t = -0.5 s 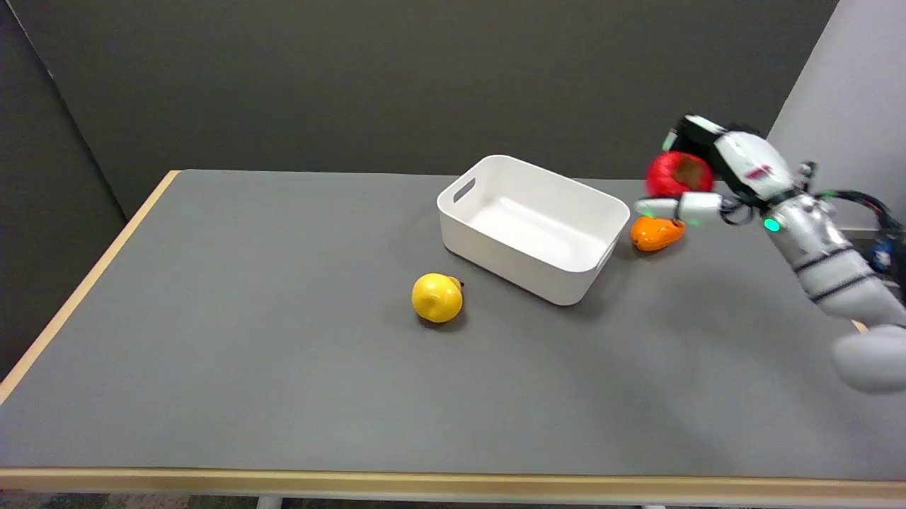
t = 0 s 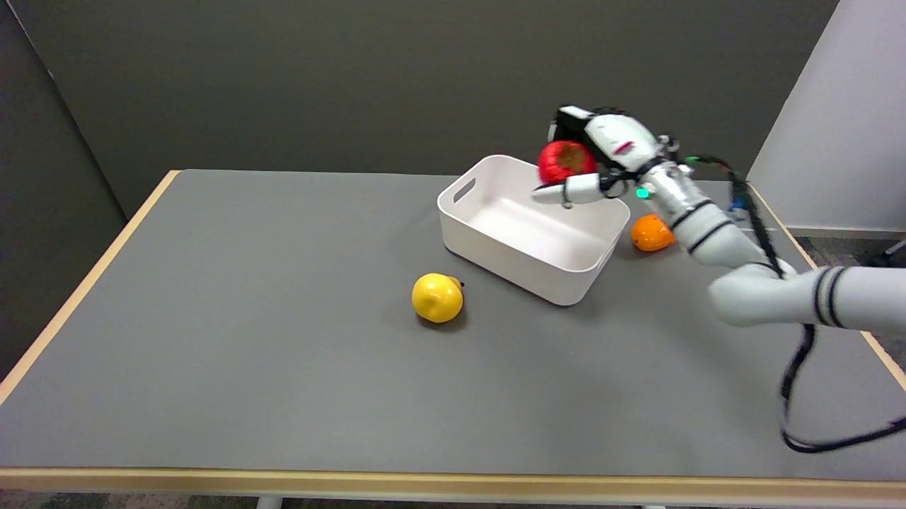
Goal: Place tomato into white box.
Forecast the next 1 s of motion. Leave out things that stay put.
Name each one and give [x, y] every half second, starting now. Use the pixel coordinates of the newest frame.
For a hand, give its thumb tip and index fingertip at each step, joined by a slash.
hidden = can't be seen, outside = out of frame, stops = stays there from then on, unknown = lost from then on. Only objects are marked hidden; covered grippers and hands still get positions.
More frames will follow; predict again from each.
red tomato: [566, 165] [524, 173] [507, 191]
white five-fingered robot hand: [534, 195]/[551, 139] [498, 199]/[498, 146] [511, 191]/[510, 141]

